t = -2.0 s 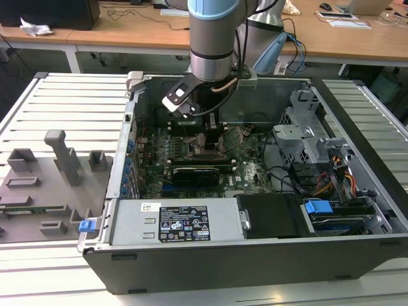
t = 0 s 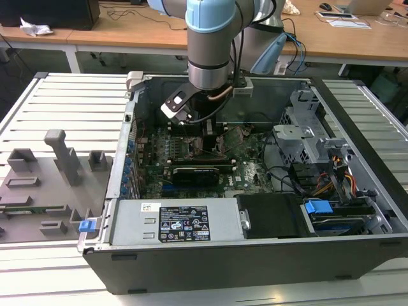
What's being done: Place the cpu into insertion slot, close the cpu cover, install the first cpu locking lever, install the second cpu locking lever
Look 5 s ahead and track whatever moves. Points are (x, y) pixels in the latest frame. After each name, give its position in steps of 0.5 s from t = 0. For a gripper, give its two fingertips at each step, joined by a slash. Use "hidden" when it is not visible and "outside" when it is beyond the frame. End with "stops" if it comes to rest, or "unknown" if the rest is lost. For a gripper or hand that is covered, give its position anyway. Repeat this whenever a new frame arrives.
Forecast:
gripper: (206, 153)/(205, 140) (206, 154)/(205, 141) (206, 155)/(205, 141) (206, 155)/(204, 140) (207, 152)/(205, 137) (206, 148)/(205, 142) (206, 144)/(206, 144) stops

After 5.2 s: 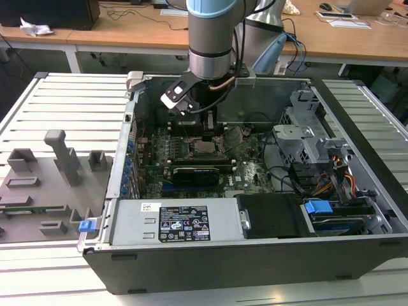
gripper: (207, 141)/(207, 140) (209, 138)/(209, 138) (213, 134)/(213, 134) (215, 129)/(215, 128) (219, 129)/(219, 128) (221, 129)/(221, 128) (224, 129)/(224, 128) (225, 129)/(225, 128) (228, 129)/(228, 129) (233, 129)/(233, 129) (237, 129)/(237, 129)

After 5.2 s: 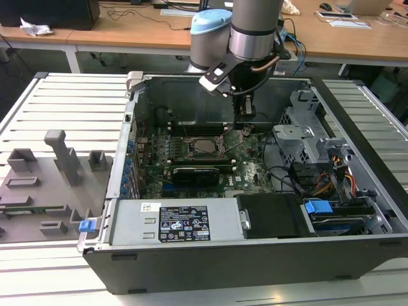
hinged metal CPU cover: (231, 139) (231, 139) (231, 139) (231, 139) (231, 139) (231, 138) (228, 138) (226, 137) (224, 136) stops
gripper: (237, 129)/(237, 129) (243, 129)/(243, 129) (248, 130)/(248, 130) (250, 132)/(250, 131) (249, 135)/(249, 135) (246, 135)/(246, 135) (244, 135)/(244, 134) (239, 135)/(239, 134) (236, 135)/(236, 134) (235, 135)/(235, 134) (232, 135)/(232, 134)

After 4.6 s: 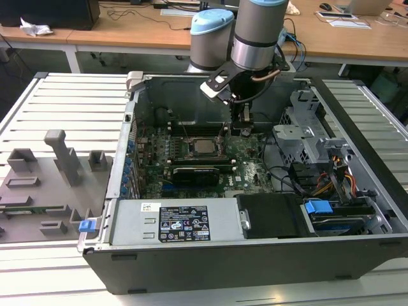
hinged metal CPU cover: (222, 136) (220, 136) (218, 137) (216, 137) (214, 137) (212, 139) (210, 141) (209, 142) (207, 144) stops
gripper: (234, 135)/(234, 134) (231, 135)/(231, 134) (227, 135)/(227, 135) (224, 135)/(224, 135) (220, 137)/(220, 136) (215, 140)/(215, 140) (210, 143)/(210, 143) (207, 143)/(207, 143) (203, 143)/(203, 143) (198, 144)/(198, 143) (197, 146)/(197, 146)

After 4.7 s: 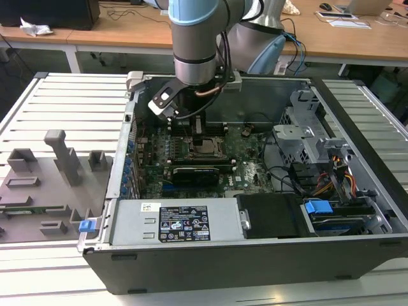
gripper: (197, 145)/(197, 145) (197, 147)/(197, 146) (198, 147)/(198, 147) (199, 146)/(199, 145) (204, 145)/(204, 145) (206, 145)/(206, 145) stops

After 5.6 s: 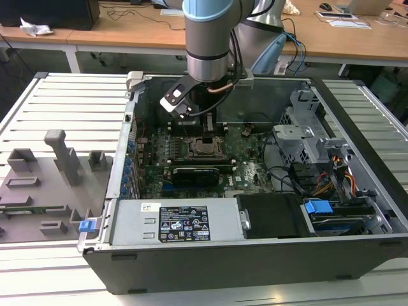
gripper: (207, 142)/(207, 142) (207, 142)/(207, 142) (207, 141)/(207, 141) (207, 139)/(207, 139) (207, 138)/(207, 137) (208, 134)/(208, 134) (209, 128)/(209, 128) stops

